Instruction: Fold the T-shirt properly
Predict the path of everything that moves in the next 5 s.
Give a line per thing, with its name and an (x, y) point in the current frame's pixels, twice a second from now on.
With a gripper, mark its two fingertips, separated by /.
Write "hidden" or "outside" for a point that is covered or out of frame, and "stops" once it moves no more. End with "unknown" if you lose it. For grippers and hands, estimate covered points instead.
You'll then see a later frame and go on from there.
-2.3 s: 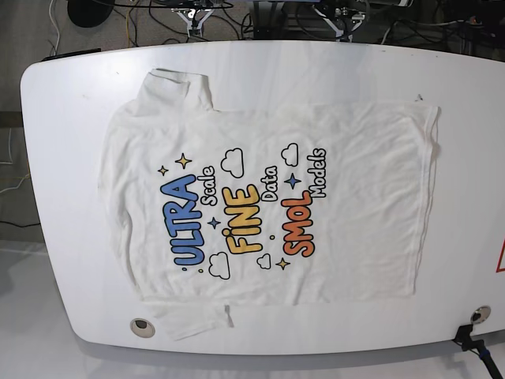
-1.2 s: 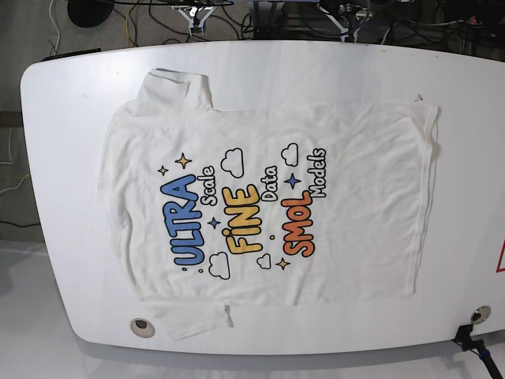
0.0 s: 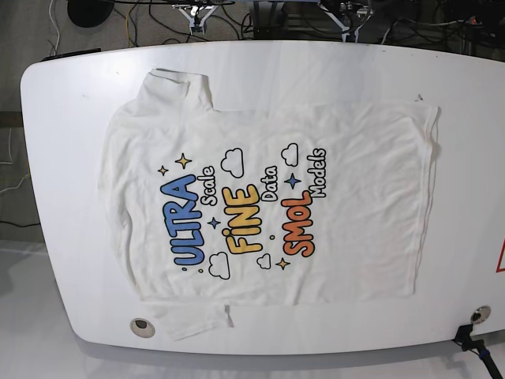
robot's left gripper: (344, 20)/(340, 20) (343, 20)/(340, 20) (341, 17)/(337, 17) outside outside outside (400, 19)/(399, 19) (422, 69)/(421, 68) (442, 95)/(418, 90) (444, 117)/(421, 113) (447, 135)/(424, 134)
robot's right gripper: (207, 8)/(207, 8) (206, 8)/(206, 8) (206, 8)/(206, 8) outside outside outside (110, 22)/(110, 22) (103, 70)/(102, 70) (93, 94)/(76, 90) (89, 102)/(77, 97) (119, 102)/(108, 98)

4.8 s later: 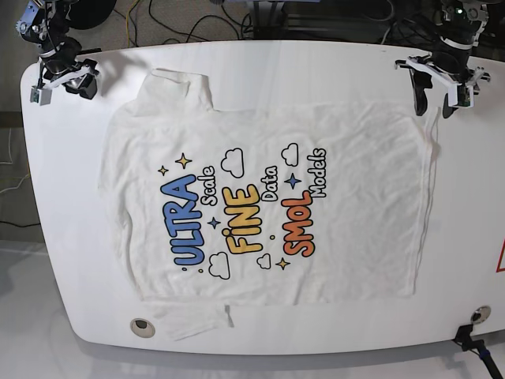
white printed T-shirt: (262, 205) (262, 205) (262, 205) (262, 205) (262, 204) (265, 199) (272, 188) (276, 182) stops
robot's left gripper: (447, 124)/(424, 122) (460, 138)/(438, 140) (456, 136)/(439, 142) (443, 135)/(431, 143) (426, 135)/(418, 140) (418, 128)/(417, 128) (436, 101)/(435, 101) (439, 100)/(438, 101) (439, 100)/(438, 100) (439, 101)/(439, 102) (444, 104)/(443, 104)
robot's right gripper: (102, 97)/(91, 93) (127, 104)/(115, 101) (130, 105)/(118, 103) (131, 105)/(119, 102) (131, 106)/(120, 103) (131, 102)/(131, 102) (118, 91)/(118, 91) (116, 100)/(103, 100) (129, 107)/(113, 105) (129, 102)/(128, 102) (116, 111)/(116, 111)

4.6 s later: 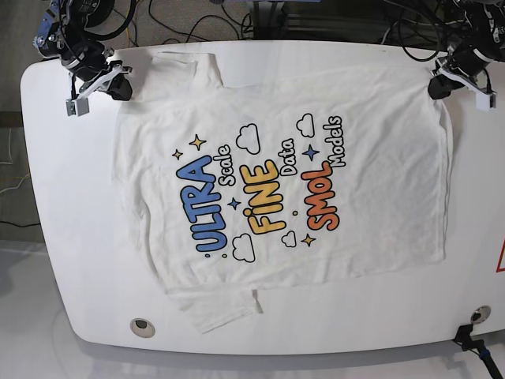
white printed T-shirt: (277, 182) (280, 180) (281, 179) (281, 178) (281, 178) (281, 178) (281, 178) (281, 178) (279, 168) (276, 168) (275, 189)
robot's left gripper: (439, 101)/(438, 101) (444, 113)/(443, 113) (444, 110)/(443, 111) (444, 109)/(443, 109) (444, 110)/(443, 110) (444, 110)/(443, 110) (444, 110)/(443, 110) (444, 110)/(443, 110) (442, 91)/(440, 92) (444, 110)/(443, 111) (449, 148)/(448, 148)
robot's right gripper: (126, 102)/(126, 102) (120, 115)/(120, 115) (118, 115)/(118, 115) (136, 107)/(118, 106) (136, 94)/(120, 90) (157, 92)/(141, 89) (174, 93)/(158, 91) (166, 86)/(166, 86) (165, 64)/(164, 64) (162, 86)/(161, 86) (158, 138)/(157, 138)

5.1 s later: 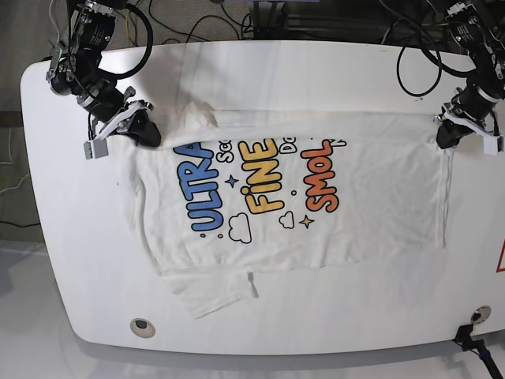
white printed T-shirt: (275, 194) (277, 203) (278, 208) (274, 211) (272, 211) (271, 211) (271, 211) (268, 209) stops
robot's left gripper: (448, 152)/(447, 152) (444, 176)/(443, 177) (441, 191)/(439, 192) (440, 193)/(439, 193) (460, 194)/(439, 198) (457, 203)/(429, 195) (453, 186)/(425, 177) (450, 175)/(423, 166) (459, 156)/(432, 152) (442, 151)/(416, 148) (431, 154)/(422, 152)
robot's right gripper: (155, 150)/(154, 150) (160, 184)/(160, 184) (157, 205)/(156, 205) (150, 206)/(149, 206) (150, 210)/(120, 215) (128, 172)/(94, 183) (124, 160)/(93, 164) (116, 163)/(105, 164) (117, 163)/(114, 164) stops

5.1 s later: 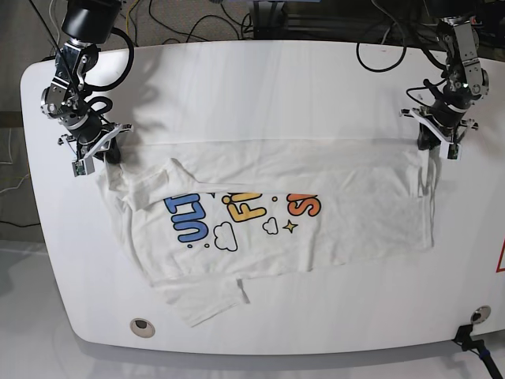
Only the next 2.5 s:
white printed T-shirt: (266, 211) (264, 201) (262, 175) (260, 149) (259, 138) (255, 134)
robot's left gripper: (427, 153)/(426, 153) (427, 137)/(426, 137) (426, 101)/(425, 101) (431, 76)/(430, 76) (435, 79)/(428, 77) (459, 101)/(449, 97)
robot's right gripper: (117, 163)/(114, 163) (117, 141)/(115, 141) (119, 101)/(117, 101) (110, 78)/(108, 78) (111, 78)/(104, 80) (94, 88)/(75, 94)

